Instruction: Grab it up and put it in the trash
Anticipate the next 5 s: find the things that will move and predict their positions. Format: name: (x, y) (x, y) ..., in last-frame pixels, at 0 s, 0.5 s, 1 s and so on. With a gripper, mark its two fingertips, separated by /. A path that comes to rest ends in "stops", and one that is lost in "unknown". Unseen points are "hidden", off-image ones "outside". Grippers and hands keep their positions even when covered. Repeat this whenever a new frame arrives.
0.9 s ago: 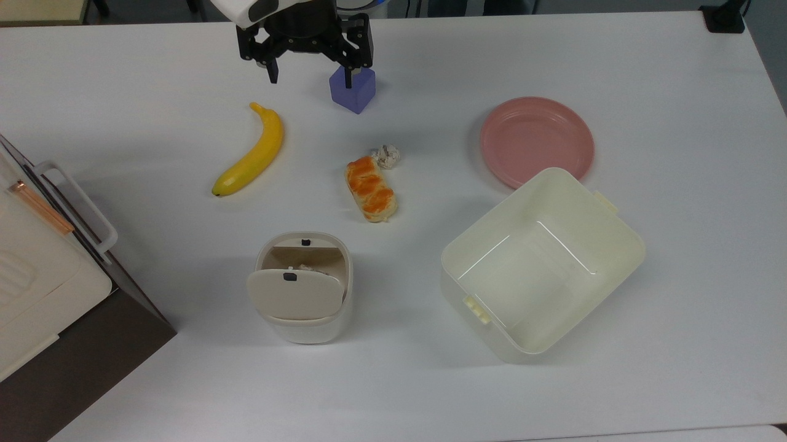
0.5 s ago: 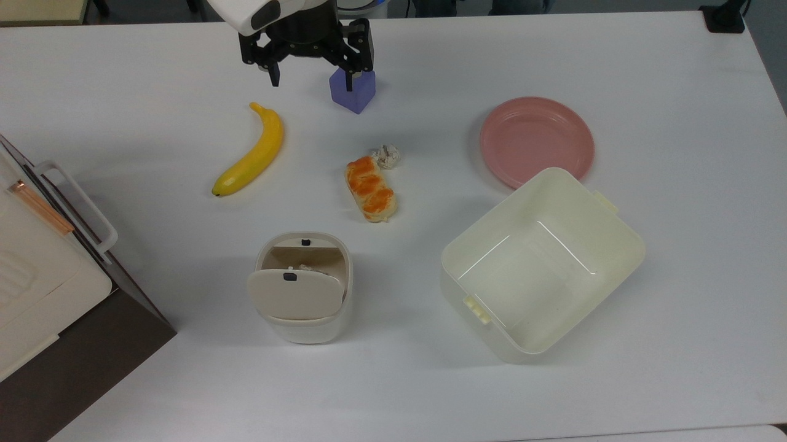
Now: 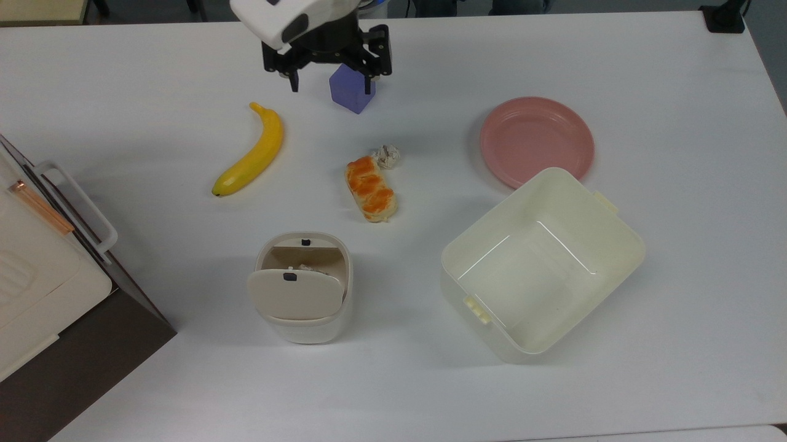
crumpled paper ball: (385, 156) (385, 156) (385, 156) (388, 154) (394, 150) (388, 151) (340, 162) (314, 261) (307, 271) stops
golden bread roll: (370, 189) (370, 189) (371, 189) (376, 186) (386, 182) (368, 190) stops
gripper: (298, 86)/(364, 87) (333, 122)/(393, 119) (366, 151)/(418, 154) (379, 154)/(424, 158) (394, 157)/(405, 158) (398, 152)/(402, 153) (349, 162)/(355, 163) (303, 253)/(328, 258) (277, 228)/(339, 241) (343, 112)/(407, 120) unknown

